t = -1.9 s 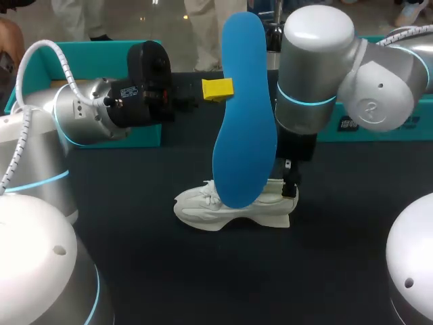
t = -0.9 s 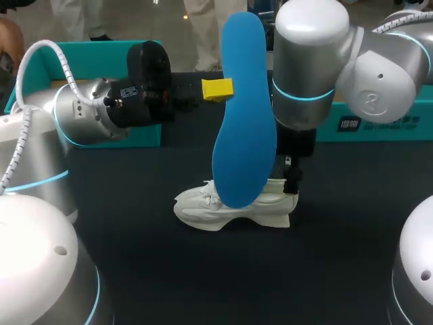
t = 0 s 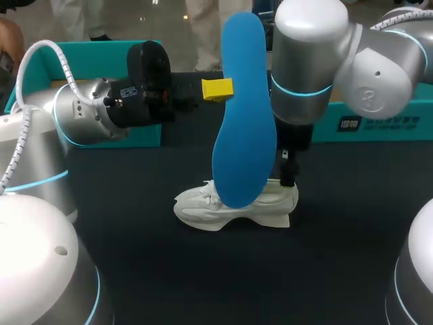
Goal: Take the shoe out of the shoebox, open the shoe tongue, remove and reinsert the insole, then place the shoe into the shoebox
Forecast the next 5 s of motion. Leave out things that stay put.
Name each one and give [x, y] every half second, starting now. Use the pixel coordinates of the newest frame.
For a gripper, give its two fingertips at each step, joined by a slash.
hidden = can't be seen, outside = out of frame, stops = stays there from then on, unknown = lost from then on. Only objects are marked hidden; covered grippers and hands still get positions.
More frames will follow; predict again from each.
white sneaker: [238, 204] [238, 204] [238, 204] [238, 204] [238, 204] [238, 204] [238, 204] [238, 204] [232, 190] [233, 182] [236, 176]
robot's right gripper: [288, 188]/[290, 156] [267, 180]/[268, 150] [257, 183]/[258, 155] [253, 184]/[257, 156] [254, 187]/[256, 160] [247, 194]/[250, 174] [257, 193]/[259, 180] [252, 190]/[253, 186] [250, 184]/[250, 183] [251, 180]/[252, 179] [252, 180]/[252, 179]

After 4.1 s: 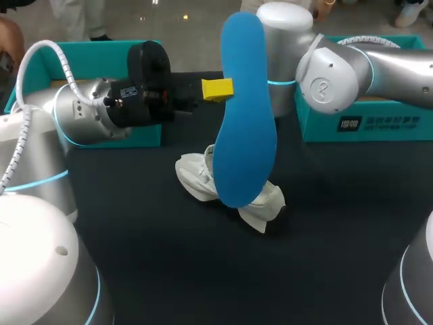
white sneaker: [231, 187] [234, 181] [237, 175] [239, 169] [242, 170] [244, 171] [245, 174] stops
robot's right gripper: [249, 182]/[250, 181] [251, 179]/[251, 178] [252, 177]/[253, 176] [254, 171]/[255, 171] [255, 175]/[256, 175] [254, 176]/[256, 176] [254, 181]/[258, 181] [237, 170]/[262, 177] [239, 166]/[266, 176] [243, 139]/[265, 158] [262, 124]/[274, 150]

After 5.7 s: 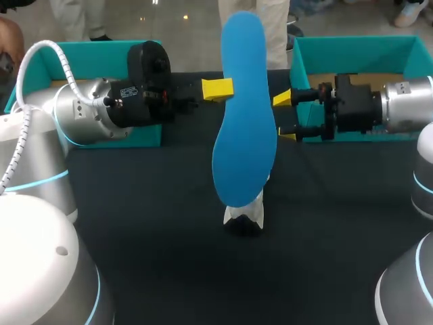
blue and black insole: [245, 116] [245, 116] [245, 116] [238, 116] [233, 110] [232, 105] [230, 105] [229, 104] [230, 114] [232, 120] [242, 127]
robot's left gripper: [231, 86]/[231, 86] [231, 86]/[231, 86] [231, 86]/[231, 86] [229, 93]/[228, 94] [217, 95]/[216, 96] [218, 97]/[218, 98] [217, 103]/[216, 105] [216, 104]/[216, 106] [217, 109]/[216, 110] [218, 125]/[218, 126] [229, 134]/[228, 135]
robot's right gripper: [273, 105]/[278, 131] [273, 93]/[277, 120] stops

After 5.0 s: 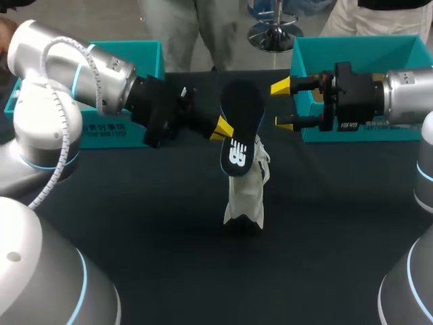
blue and black insole: [242, 127] [252, 127] [255, 122] [255, 125] [256, 128] [255, 130] [254, 132] [251, 134] [249, 134] stops
robot's left gripper: [229, 134]/[228, 135] [243, 135]/[243, 136] [246, 132]/[246, 132] [248, 133]/[246, 136] [248, 113]/[230, 135] [250, 102]/[220, 126] [243, 106]/[208, 124] [245, 107]/[207, 121] [256, 105]/[214, 114] [262, 106]/[221, 111] [266, 103]/[223, 106]
robot's right gripper: [271, 92]/[275, 119] [262, 92]/[266, 119] [262, 106]/[262, 112] [261, 109]/[262, 111] [263, 112]/[263, 113] [261, 114]/[262, 116] [259, 117]/[260, 119] [257, 118]/[258, 119] [255, 119]/[255, 121] stops

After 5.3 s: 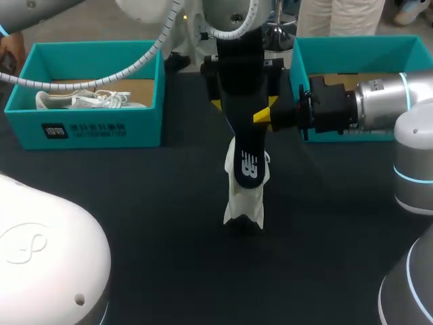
robot's left gripper: [266, 103]/[223, 106] [265, 103]/[223, 106] [268, 99]/[226, 107] [258, 91]/[218, 104] [255, 87]/[217, 103] [253, 88]/[215, 105] [253, 88]/[215, 105] [253, 88]/[215, 105] [253, 82]/[218, 103] [236, 80]/[208, 107] [234, 83]/[207, 110]

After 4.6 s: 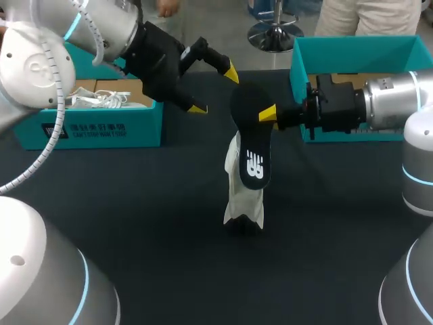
robot's left gripper: [235, 81]/[208, 108] [234, 80]/[208, 109] [226, 88]/[210, 120] [225, 98]/[216, 131] [234, 107]/[232, 129] [244, 115]/[243, 128] [250, 117]/[250, 125] [252, 122]/[252, 124] [251, 121]/[250, 123] [247, 121]/[247, 124] [245, 127]/[245, 129]
robot's right gripper: [259, 119]/[259, 120] [259, 119]/[259, 120] [259, 119]/[259, 120] [259, 119]/[259, 120] [259, 119]/[259, 120] [259, 119]/[259, 120] [259, 119]/[259, 120] [259, 119]/[259, 121] [263, 111]/[268, 131] [271, 111]/[282, 140] [277, 119]/[290, 145]

